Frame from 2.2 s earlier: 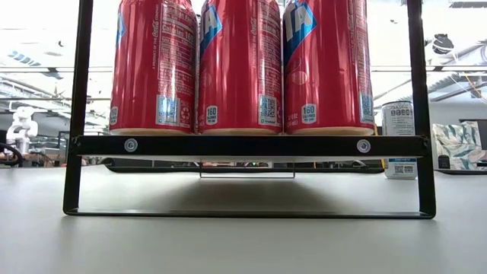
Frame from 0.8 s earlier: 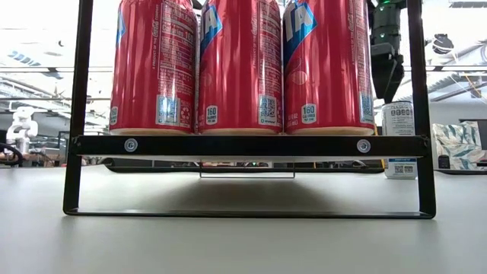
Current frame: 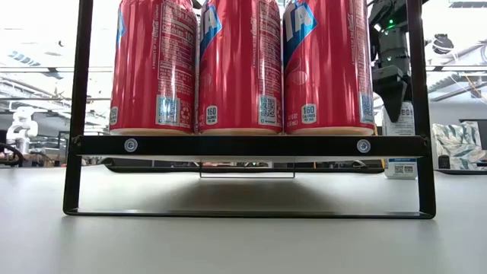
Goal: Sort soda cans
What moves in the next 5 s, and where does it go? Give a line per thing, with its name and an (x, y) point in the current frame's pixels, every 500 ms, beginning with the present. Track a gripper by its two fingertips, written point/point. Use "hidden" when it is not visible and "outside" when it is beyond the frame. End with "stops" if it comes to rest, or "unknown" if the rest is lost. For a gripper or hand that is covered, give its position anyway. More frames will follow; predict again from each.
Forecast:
silver soda can: (400, 140) (405, 125) hidden hidden hidden hidden hidden hidden hidden hidden hidden
right gripper: (394, 122)/(395, 123) (400, 108)/(400, 110) outside outside outside outside outside outside outside outside outside

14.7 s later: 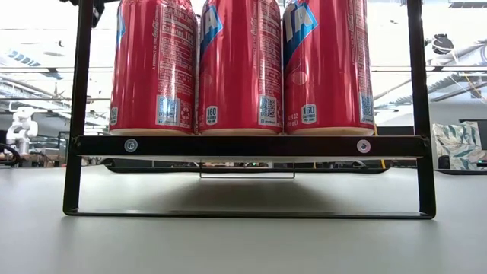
left gripper: (135, 21)/(135, 21) (127, 66)/(127, 66) (121, 89)/(121, 89) (119, 81)/(119, 81) (118, 73)/(118, 73) (116, 65)/(116, 65) (116, 65)/(116, 65) (116, 65)/(116, 65) (116, 65)/(116, 65) (110, 59)/(110, 61) (112, 60)/(112, 62)
right gripper: outside outside (343, 61)/(343, 61) (345, 58)/(345, 58) (347, 58)/(347, 58) (348, 58)/(348, 58) (360, 67)/(360, 67) (363, 71)/(363, 71) (371, 65)/(371, 68) (377, 65)/(377, 68) (384, 59)/(384, 61)

